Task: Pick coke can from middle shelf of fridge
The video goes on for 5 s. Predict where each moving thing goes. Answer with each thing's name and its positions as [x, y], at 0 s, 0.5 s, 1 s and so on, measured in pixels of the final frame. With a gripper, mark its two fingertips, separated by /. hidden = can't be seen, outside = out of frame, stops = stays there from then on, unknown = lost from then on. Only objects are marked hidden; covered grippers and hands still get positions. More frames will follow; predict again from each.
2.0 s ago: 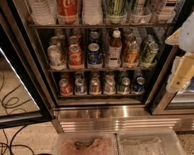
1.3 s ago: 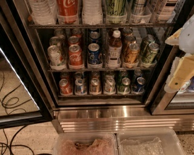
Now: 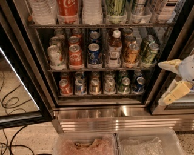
white robot gripper with yellow fingers: [159, 64]/[160, 103] [157, 67]/[157, 104] [155, 69]/[154, 105] [153, 71]/[152, 106] [151, 71]/[151, 106] [142, 72]/[149, 107] [139, 72]/[148, 108] [128, 74]/[138, 109] [121, 75]/[131, 109] [121, 74]/[128, 110] [122, 73]/[122, 111]

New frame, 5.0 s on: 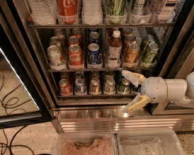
white robot gripper with yellow fingers: [122, 73]/[122, 111] [118, 73]/[119, 112] [106, 72]/[106, 116] [101, 74]/[102, 118] [99, 75]/[92, 120] [97, 74]/[83, 120] [96, 71]/[79, 119] [94, 70]/[74, 116] [91, 67]/[67, 112] [88, 64]/[61, 109] [85, 62]/[56, 106]

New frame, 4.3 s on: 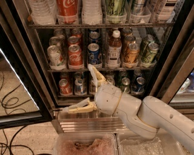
white robot gripper with yellow fingers: [89, 65]/[63, 110] [86, 63]/[58, 107] [82, 61]/[53, 104] [82, 59]/[50, 100] [88, 64]/[52, 107] [85, 65]/[49, 109] [89, 62]/[51, 103] [90, 63]/[53, 102] [94, 61]/[57, 96] [94, 57]/[57, 88] [95, 56]/[57, 84]

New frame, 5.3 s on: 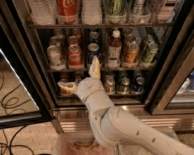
white robot gripper with yellow fingers: [95, 56]/[58, 83] [96, 57]/[58, 81] [96, 58]/[57, 79] [98, 60]/[59, 77] [99, 61]/[61, 76] [100, 61]/[62, 76] [97, 61]/[59, 75] [94, 61]/[56, 72] [92, 60]/[55, 71] [85, 59]/[61, 66] [83, 59]/[63, 66]

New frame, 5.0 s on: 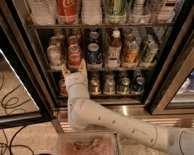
red Coca-Cola can: [75, 56] [75, 56] [75, 56] [75, 56] [74, 56] [74, 55] [74, 55] [74, 54] [73, 54] [73, 54] [73, 52]
white robot gripper with yellow fingers: [83, 59]/[63, 66] [84, 59]/[61, 67] [83, 54]/[60, 61] [83, 51]/[59, 58] [82, 49]/[61, 55] [82, 48]/[63, 52] [83, 46]/[63, 51] [83, 45]/[63, 51] [80, 46]/[65, 50] stops

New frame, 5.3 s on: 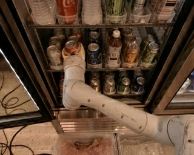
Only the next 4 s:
red Coca-Cola can: [73, 50] [75, 49] [75, 50] [77, 53] [80, 58] [84, 59] [89, 61] [90, 66] [91, 71]
red Coca-Cola can: [74, 47] [74, 48] [75, 49] [74, 51] [74, 55] stops
white robot gripper with yellow fingers: [80, 43]/[65, 48] [82, 41]/[66, 46] [83, 42]/[67, 47] [84, 45]/[68, 50] [89, 51]/[71, 56] [93, 53]/[75, 57] [98, 55]/[80, 58] [99, 60]/[81, 63] [101, 65]/[82, 68]

